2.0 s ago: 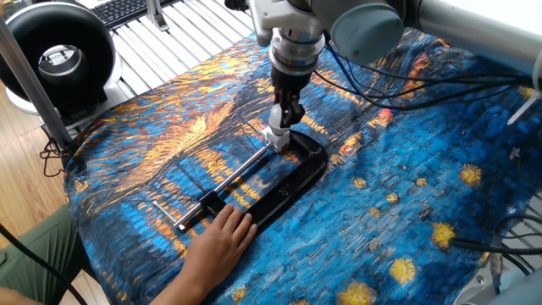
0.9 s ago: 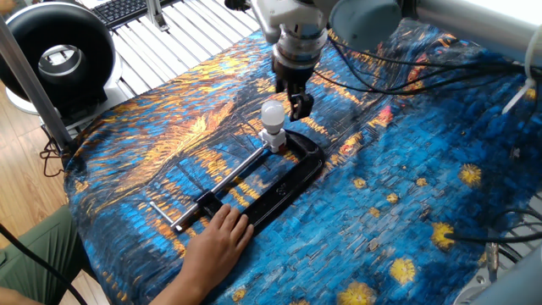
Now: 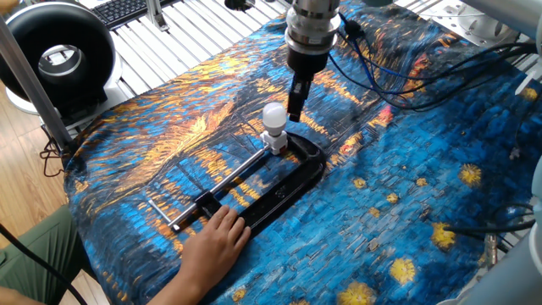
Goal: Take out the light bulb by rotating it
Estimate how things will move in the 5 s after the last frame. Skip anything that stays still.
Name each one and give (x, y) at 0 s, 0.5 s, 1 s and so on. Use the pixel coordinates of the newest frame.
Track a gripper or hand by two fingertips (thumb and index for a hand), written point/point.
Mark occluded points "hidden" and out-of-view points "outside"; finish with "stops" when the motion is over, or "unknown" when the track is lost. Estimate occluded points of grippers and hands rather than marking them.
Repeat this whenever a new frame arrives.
gripper: (294, 121)/(301, 101) (285, 119)/(297, 101) (276, 121)/(290, 104) (273, 123)/(287, 108) (271, 124)/(286, 109) (271, 123)/(283, 111) (273, 122)/(282, 113) (273, 122)/(280, 114) (276, 118)/(282, 110) (278, 115)/(281, 107) (282, 115)/(283, 107)

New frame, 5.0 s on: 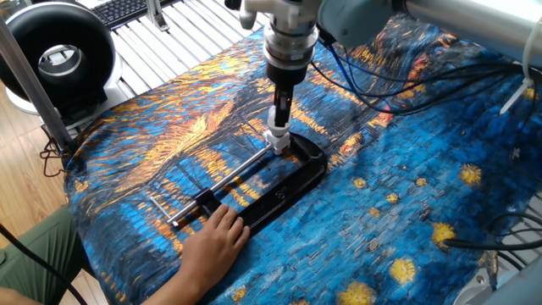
white light bulb: (279, 119) (280, 119) (277, 118) (269, 115) (266, 114) (267, 115) (269, 117) (274, 120) (278, 123) stops
gripper: (282, 115)/(283, 107) (283, 114)/(281, 106) (280, 112)/(278, 104) (277, 118)/(269, 97) (279, 118)/(266, 93) (286, 114)/(272, 90) (292, 118)/(289, 96) (286, 121)/(294, 104) (279, 124)/(291, 111) (274, 126)/(288, 113) (272, 126)/(286, 115)

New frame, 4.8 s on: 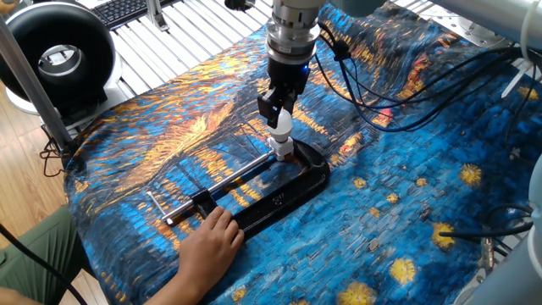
white light bulb: (280, 125) (280, 124) (278, 122) (274, 120) (272, 117) (272, 117) (273, 117) (272, 116) (266, 114) (267, 115) (273, 120)
white bulb socket: (281, 147) (281, 147) (279, 145) (276, 142) (273, 139) (272, 139) (272, 138) (270, 137) (267, 137) (268, 140) (274, 144)
gripper: (272, 126)/(286, 115) (277, 123)/(286, 116) (276, 122)/(281, 118) (276, 114)/(278, 113) (275, 112)/(275, 111) (277, 109)/(277, 108) (276, 106)/(275, 106) (276, 110)/(272, 96) (283, 118)/(270, 88) (295, 116)/(288, 90) (294, 119)/(300, 98)

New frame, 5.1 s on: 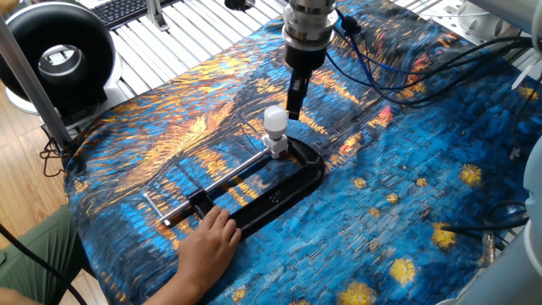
white bulb socket: (276, 145) (279, 147) (279, 147) (279, 147) (279, 147) (278, 146) (275, 143) (273, 141) (274, 139) (272, 136) (269, 133)
gripper: (293, 119)/(300, 98) (282, 117)/(295, 102) (275, 119)/(291, 105) (272, 122)/(288, 109) (271, 125)/(285, 114) (276, 123)/(284, 117) (271, 120)/(275, 118) (273, 115)/(276, 112) (278, 110)/(279, 108) (278, 106)/(278, 103) (272, 101)/(271, 97)

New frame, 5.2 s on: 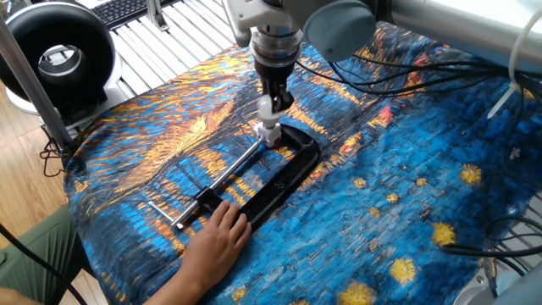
white bulb socket: (268, 133) (261, 134) (261, 137) (265, 141) (273, 145) stops
person's hand: (203, 219)/(226, 201) (201, 219)/(222, 203) (199, 219)/(218, 204) (197, 219)/(215, 206) stops
gripper: (270, 98)/(269, 95) (282, 104)/(271, 83) (297, 107)/(292, 87) (289, 110)/(298, 96) (280, 110)/(292, 98) (270, 114)/(285, 103) (264, 122)/(283, 108) (265, 126)/(282, 113) (267, 128)/(282, 117) (272, 126)/(282, 118) (269, 124)/(277, 118)

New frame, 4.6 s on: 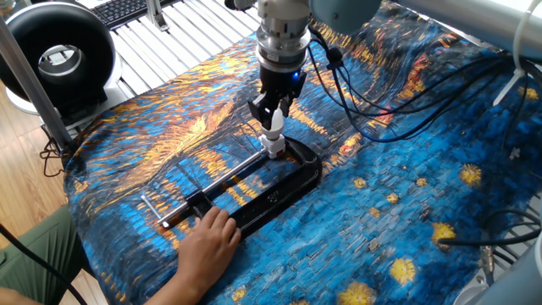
white light bulb: (271, 121) (267, 120) (264, 119) (259, 117) (255, 115) (253, 114) (260, 118) (265, 121) stops
white bulb socket: (273, 145) (269, 143) (266, 141) (262, 139) (258, 138) (257, 138) (263, 141) (268, 144) stops
gripper: (272, 125)/(282, 118) (269, 124)/(277, 118) (268, 123)/(274, 117) (266, 117)/(270, 113) (266, 112)/(268, 107) (270, 123)/(274, 100) (273, 125)/(280, 106) (265, 126)/(276, 109) (263, 126)/(276, 111) (262, 129)/(276, 114) (260, 129)/(275, 114)

